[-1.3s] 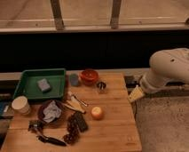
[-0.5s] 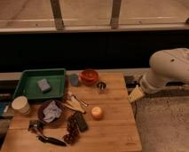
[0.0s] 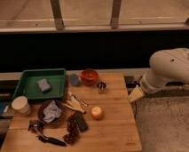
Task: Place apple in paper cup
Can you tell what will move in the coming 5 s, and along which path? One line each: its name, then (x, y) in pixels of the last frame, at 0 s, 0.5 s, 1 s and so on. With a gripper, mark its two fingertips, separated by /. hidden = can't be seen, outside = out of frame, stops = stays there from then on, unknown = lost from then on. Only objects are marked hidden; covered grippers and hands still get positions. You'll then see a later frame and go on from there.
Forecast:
robot's right gripper: (130, 100)/(148, 89) (130, 100)/(148, 89) (130, 99)/(148, 88) (112, 98)/(128, 87) (107, 100)/(122, 88) (103, 103)/(118, 91) (93, 114)/(106, 102) (89, 118)/(101, 106) (85, 119)/(98, 107) (85, 119)/(97, 108) (87, 120)/(98, 108)

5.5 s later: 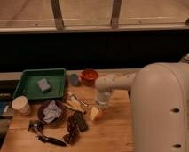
red-yellow apple: (97, 113) (97, 113) (97, 114) (96, 115) (96, 115) (96, 108) (94, 95) (88, 86) (86, 88) (75, 91) (59, 95)
robot's right gripper: (91, 120)/(103, 108) (91, 120)/(103, 109) (89, 121)/(101, 109) (90, 120)/(97, 113) (94, 117)/(95, 116) (95, 111)/(96, 110) (93, 95)/(94, 94) (87, 86)/(88, 86) (87, 88)/(88, 88) (73, 92)/(74, 91) (59, 95)/(59, 94)

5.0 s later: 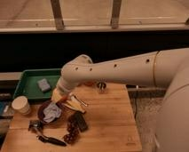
red-yellow apple: (59, 95) (56, 94) (52, 92) (48, 92) (43, 91) (38, 90) (32, 92) (27, 93) (27, 93) (26, 95) (23, 96)
robot's right gripper: (59, 95)/(59, 94) (51, 94)/(51, 92) (49, 93)/(50, 92) (49, 93)/(50, 92) (49, 94)/(50, 93) (37, 92)/(38, 91) (33, 93)/(33, 92) (24, 94)/(25, 93) (25, 94)/(25, 93) (24, 97)/(25, 96) (21, 98)/(22, 97)

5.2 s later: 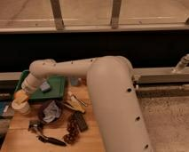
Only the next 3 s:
red-yellow apple: (22, 97) (18, 97) (16, 98) (14, 98) stops
robot's right gripper: (19, 98)/(20, 97) (16, 99)/(16, 98) (13, 99)/(13, 98) (11, 100)/(12, 98) (11, 100)/(12, 98) (11, 100)/(12, 98) (9, 102)/(13, 97)

